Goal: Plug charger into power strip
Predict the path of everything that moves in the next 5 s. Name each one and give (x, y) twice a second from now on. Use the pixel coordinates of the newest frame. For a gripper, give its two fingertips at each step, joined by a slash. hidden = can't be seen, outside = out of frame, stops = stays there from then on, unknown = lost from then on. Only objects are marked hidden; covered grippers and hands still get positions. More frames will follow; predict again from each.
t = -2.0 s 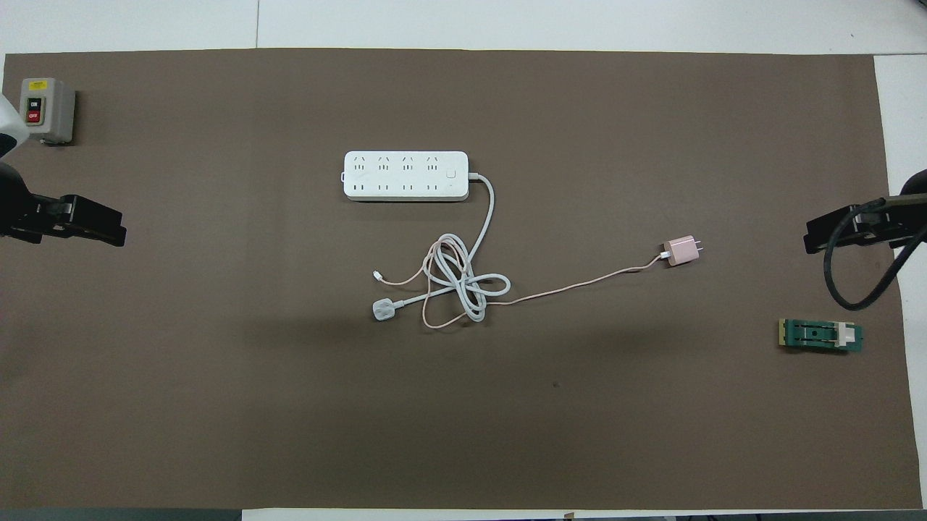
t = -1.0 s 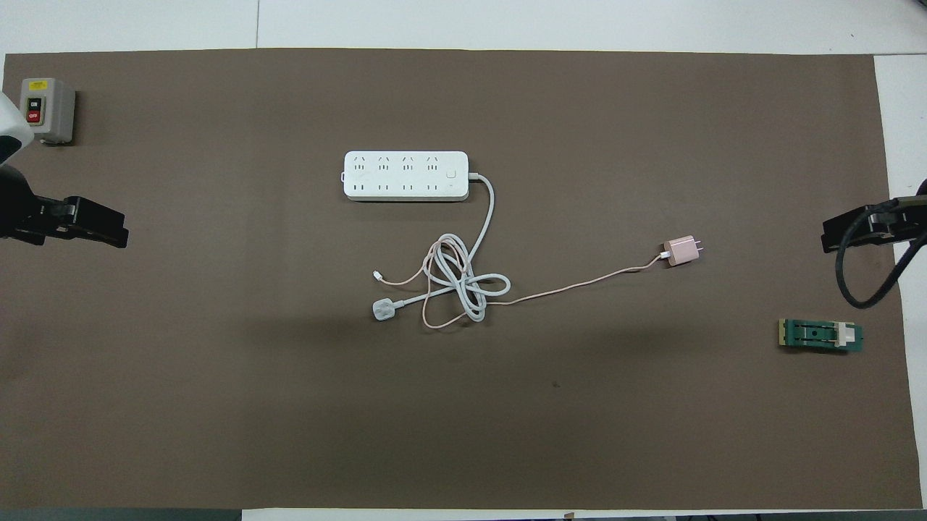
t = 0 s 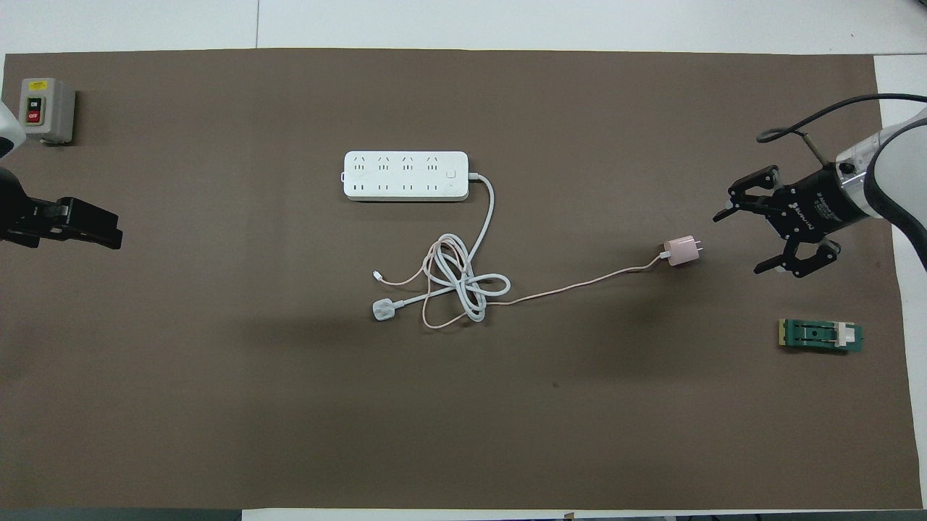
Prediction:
pink charger: (682, 250) (682, 250) (682, 250) (681, 247) (680, 241) (649, 220) (579, 189) (503, 182) (424, 192) (393, 193) (385, 197)
robot's left gripper: (113, 240)/(35, 239) (106, 239)/(28, 239) (122, 237)/(46, 237) (181, 253)/(118, 261) (220, 251)/(172, 278) (247, 251)/(218, 292) (275, 217)/(267, 249) (283, 192)/(294, 214) (306, 184)/(322, 192) (343, 180)/(352, 182) (353, 184)/(364, 193)
robot's right gripper: (750, 265)/(713, 218) (707, 257)/(689, 208) (693, 265)/(677, 218) (679, 263)/(668, 230) (677, 257)/(669, 234) (663, 226)/(654, 200) (576, 202)/(568, 171) (473, 200)/(467, 167) (406, 207)/(403, 173) (386, 212)/(385, 179) (379, 217)/(379, 183)

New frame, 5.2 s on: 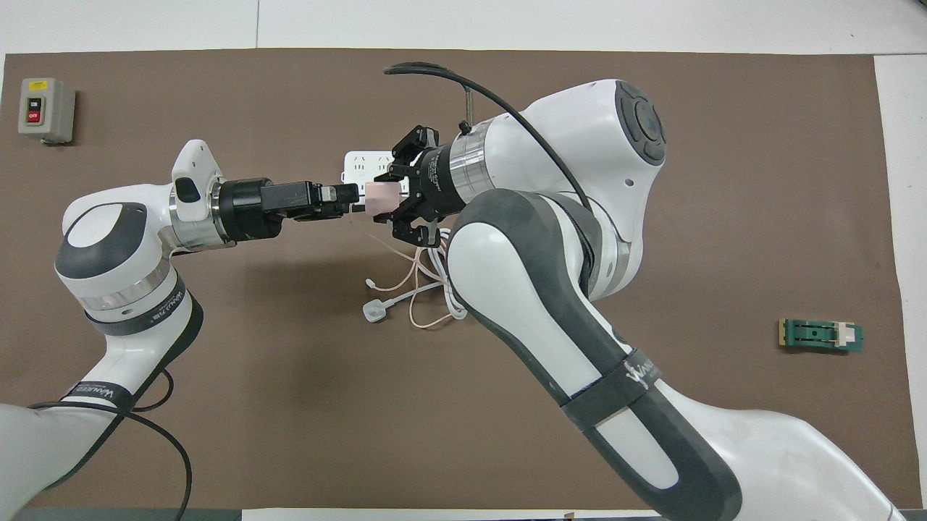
pink charger: (382, 198) (382, 198) (382, 198) (383, 198) (384, 197) (352, 186) (291, 175) (252, 178) (259, 185) (292, 168) (318, 165)
robot's left gripper: (355, 190)/(368, 200) (363, 198)/(375, 210) (371, 199)/(381, 210) (379, 196)/(382, 201) (379, 195)/(382, 200) (350, 187)/(351, 189) (274, 170)/(273, 170) (230, 184)/(225, 180) (259, 191)/(250, 181) (294, 176)/(286, 160) (312, 172)/(308, 155)
robot's right gripper: (380, 216)/(379, 183) (379, 216)/(379, 183) (379, 216)/(379, 183) (381, 216)/(381, 183) (381, 216)/(381, 182) (395, 219)/(396, 152) (456, 183)/(461, 115) (519, 160)/(524, 89) (636, 170)/(622, 94) (733, 199)/(683, 141) (840, 183)/(763, 165)

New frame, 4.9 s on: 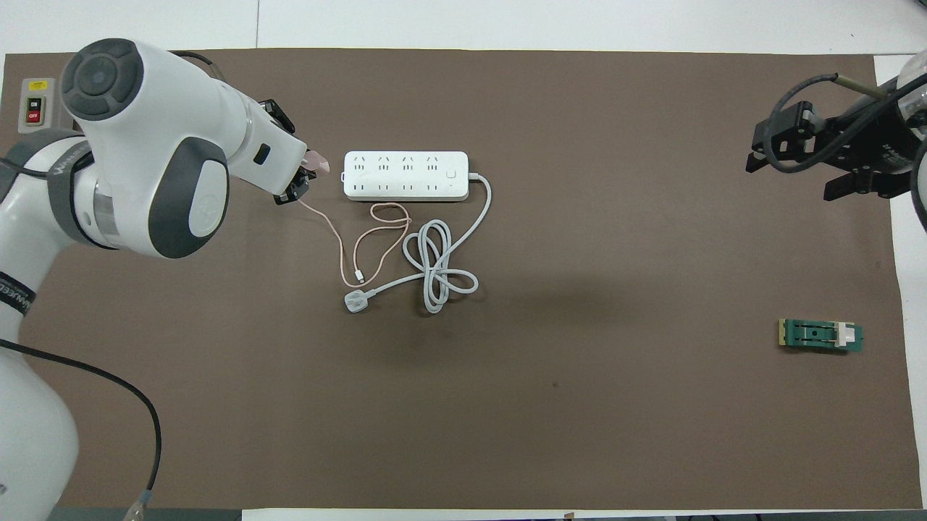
pink charger: (313, 164) (332, 169) hidden hidden hidden hidden hidden hidden hidden hidden hidden
robot's left gripper: (308, 172)/(303, 155) (332, 177)/(330, 160) (339, 178)/(337, 161) (347, 179)/(346, 162) (352, 183)/(351, 167) (349, 184)/(349, 168) (348, 186)/(347, 170) stops
robot's right gripper: (825, 187)/(751, 162) (883, 174)/(802, 170) (900, 178)/(820, 179) (916, 189)/(834, 191) (925, 225)/(841, 228) (904, 235)/(823, 238) (917, 233)/(835, 234) stops

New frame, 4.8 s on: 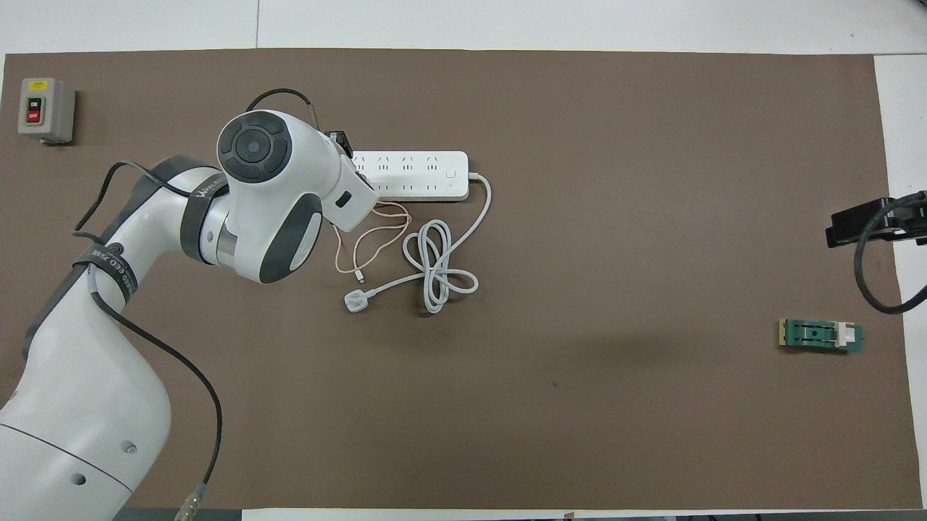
robot's left gripper: (352, 192)/(351, 176) (352, 192)/(352, 176) (353, 191)/(352, 175) (352, 191)/(351, 175) (352, 191)/(352, 175) (362, 214)/(361, 165) (352, 208)/(338, 152) (283, 220)/(251, 163) (204, 234)/(150, 186) (193, 233)/(118, 225) (184, 231)/(103, 238)

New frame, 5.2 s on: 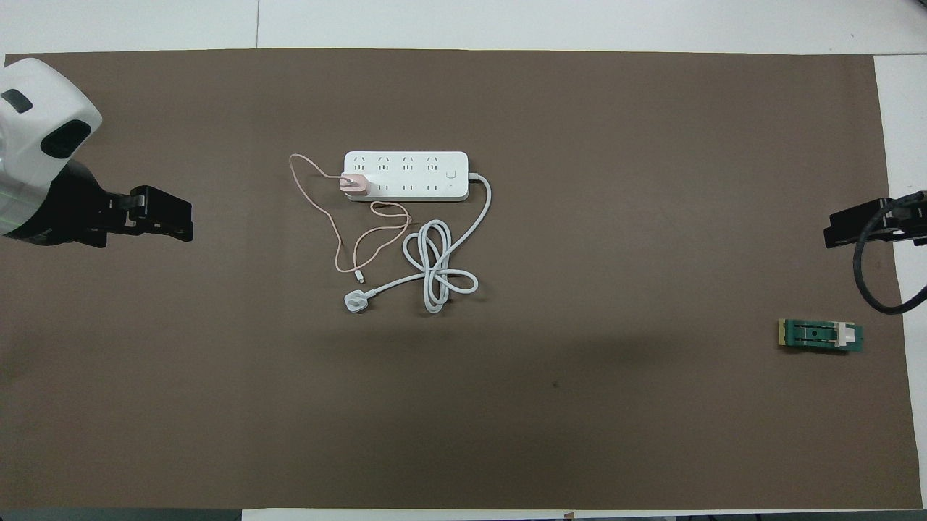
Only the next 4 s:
robot's left gripper: (179, 235)/(98, 243) (169, 243)/(87, 253) (167, 250)/(85, 260) (143, 248)/(62, 262) (144, 248)/(65, 263) (141, 248)/(61, 263) (139, 247)/(59, 263) (137, 246)/(57, 259) (137, 244)/(58, 254)

